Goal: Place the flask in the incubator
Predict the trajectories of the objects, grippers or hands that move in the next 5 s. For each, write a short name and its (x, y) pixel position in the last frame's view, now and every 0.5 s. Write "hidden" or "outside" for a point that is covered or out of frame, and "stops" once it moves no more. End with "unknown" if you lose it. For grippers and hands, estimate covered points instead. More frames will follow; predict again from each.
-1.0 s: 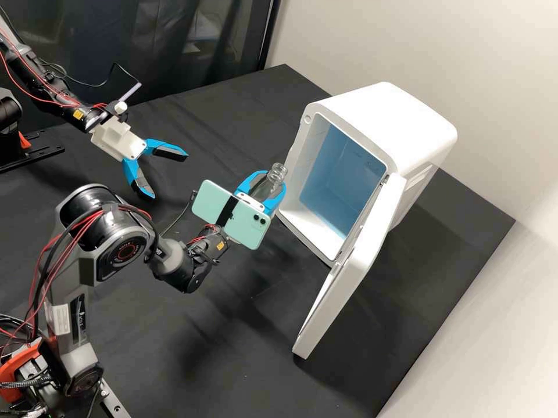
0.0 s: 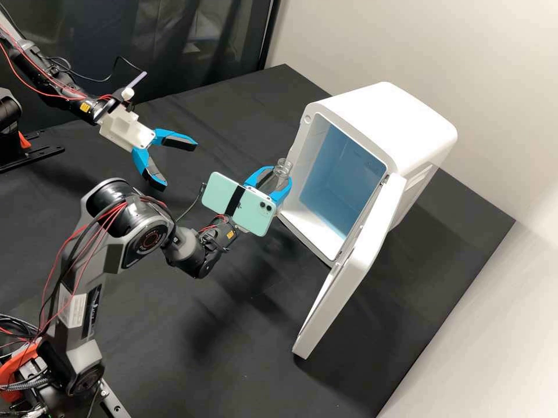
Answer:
clear glass flask: (274, 188) (286, 191) (300, 196) (305, 195) (309, 194) (311, 188) (311, 186) (313, 189) (322, 192) (325, 195) (328, 197)
robot's right gripper: (280, 196) (290, 198) (305, 201) (310, 200) (318, 199) (317, 193) (319, 191) (322, 192) (331, 197) (335, 203) (339, 202)

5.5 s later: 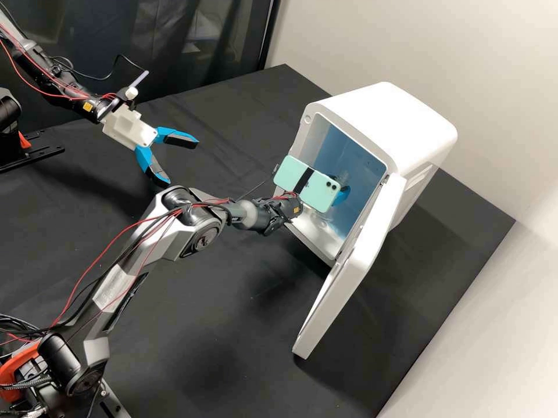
clear glass flask: (330, 199) (333, 204) (336, 207) (337, 210) stops
robot's right gripper: (340, 201) (343, 206) (346, 209) (346, 211) (348, 218) (346, 220) (335, 229) (331, 234) (324, 236) (318, 236) (302, 235)

